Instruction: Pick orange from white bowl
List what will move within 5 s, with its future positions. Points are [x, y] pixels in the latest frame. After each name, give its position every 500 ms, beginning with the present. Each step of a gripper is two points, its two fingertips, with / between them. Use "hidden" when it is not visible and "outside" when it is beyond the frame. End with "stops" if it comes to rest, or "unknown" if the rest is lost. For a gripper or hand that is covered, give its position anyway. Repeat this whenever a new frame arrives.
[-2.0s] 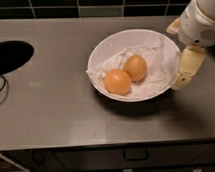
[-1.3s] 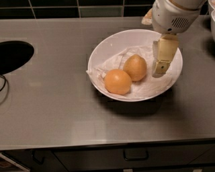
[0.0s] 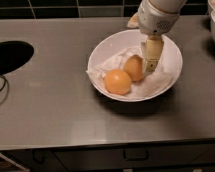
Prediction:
robot gripper: [128, 26]/[146, 74] [128, 29]/[146, 75] [126, 37]/[144, 77] [125, 40]/[143, 77] [125, 44]/[142, 78] [125, 47]/[141, 78] [126, 49]/[141, 79] [127, 52]/[142, 80] [127, 54]/[141, 81] [126, 55]/[140, 82] [126, 56]/[139, 82]

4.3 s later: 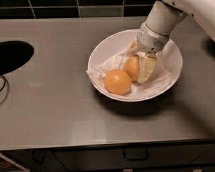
robot gripper: [127, 55]/[141, 82] [126, 56]/[140, 82] [125, 57]/[139, 83] [123, 50]/[137, 77] [124, 54]/[135, 74] [124, 56]/[135, 75] [125, 58]/[135, 76] [125, 57]/[136, 78] [125, 56]/[137, 80] [126, 57]/[137, 80] [127, 58]/[137, 81]

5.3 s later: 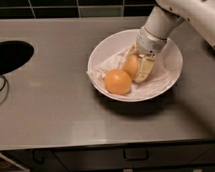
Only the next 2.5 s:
orange: [134, 68] [134, 68] [134, 68] [135, 68] [135, 67] [134, 63]
robot gripper: [127, 58]/[138, 81] [127, 59]/[136, 81] [127, 59]/[136, 81] [128, 59]/[137, 81] [129, 56]/[137, 80] [128, 53]/[137, 77]

